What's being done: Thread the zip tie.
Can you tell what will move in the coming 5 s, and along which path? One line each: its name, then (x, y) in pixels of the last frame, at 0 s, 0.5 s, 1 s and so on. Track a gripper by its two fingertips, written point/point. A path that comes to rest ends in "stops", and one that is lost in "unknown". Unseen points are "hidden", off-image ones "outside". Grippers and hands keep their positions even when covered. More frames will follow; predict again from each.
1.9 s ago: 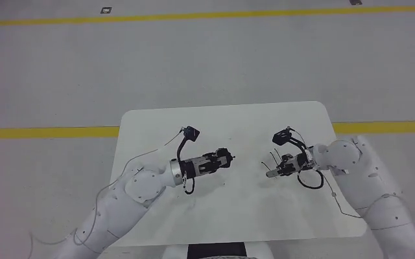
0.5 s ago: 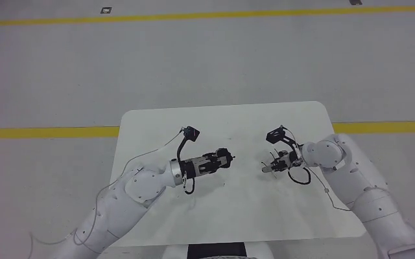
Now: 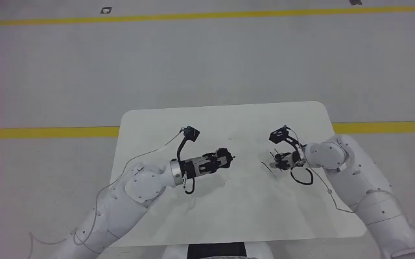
black zip tie: (276, 161) (276, 161) (276, 161) (276, 161) (276, 161) (277, 159) (276, 156) (275, 150) (272, 154) (269, 151) (263, 144)
robot's right gripper: (269, 167)/(277, 162) (274, 164)/(277, 163) (271, 164)/(276, 161) (272, 163)/(276, 160) (273, 162)/(273, 162) (276, 158)/(276, 158) (274, 156)/(274, 156) (273, 149)/(273, 149) (269, 155)/(269, 155) (268, 155)/(268, 155) (260, 146)/(261, 145)

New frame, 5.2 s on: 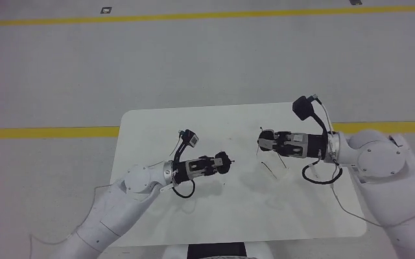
black zip tie: (259, 141) (253, 136) (247, 134) (241, 135) (236, 137) (234, 140) (233, 142) stops
robot's right gripper: (256, 143)/(257, 142) (253, 138)/(253, 138) (242, 134)/(242, 134) (239, 136)/(239, 135) (234, 137)/(234, 137) (232, 140)/(232, 140) stops

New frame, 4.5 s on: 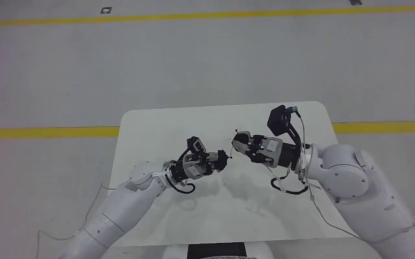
black zip tie: (233, 143) (233, 143) (233, 143) (232, 144) (235, 143) (234, 148) (233, 151) (232, 152) (231, 153) (231, 152) (230, 144)
robot's left gripper: (228, 155)/(228, 155) (228, 155)/(228, 155) (228, 155)/(228, 155) (228, 155)/(228, 155) (228, 155)/(228, 155) (228, 155)/(228, 155) (228, 155)/(228, 155) (228, 155)/(228, 155) (229, 155)/(229, 155) (229, 155)/(228, 155) (226, 147)/(225, 147)
robot's right gripper: (231, 144)/(231, 143) (231, 143)/(231, 143) (231, 143)/(231, 143) (231, 144)/(231, 144) (233, 144)/(234, 143) (232, 148)/(232, 148) (232, 150)/(233, 150) (230, 152)/(230, 152) (230, 152)/(230, 152) (229, 153)/(229, 153) (236, 155)/(251, 132)

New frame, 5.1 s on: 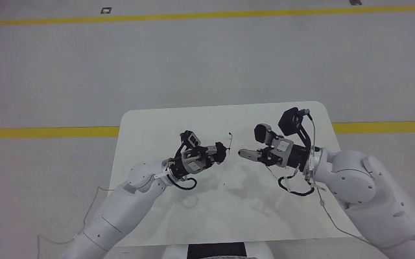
black zip tie: (230, 142) (220, 134) (218, 132) (222, 134) (224, 135) (223, 135) (223, 135) (223, 135) (223, 137) (227, 144) (226, 151)
black zip tie: (219, 151) (211, 144) (211, 143) (215, 144) stops
robot's left gripper: (226, 147)/(226, 146) (218, 138)/(218, 138) (216, 137)/(215, 136) (220, 140)/(220, 139) stops
robot's right gripper: (239, 156)/(256, 131) (249, 147)/(258, 131) (285, 137)/(251, 148) (281, 142)/(245, 157) (276, 134)/(236, 160) (251, 139)/(229, 155) (240, 140)/(224, 153) (234, 141)/(225, 149) (229, 143)/(228, 144) (228, 146)/(228, 146) (227, 151)/(226, 152)

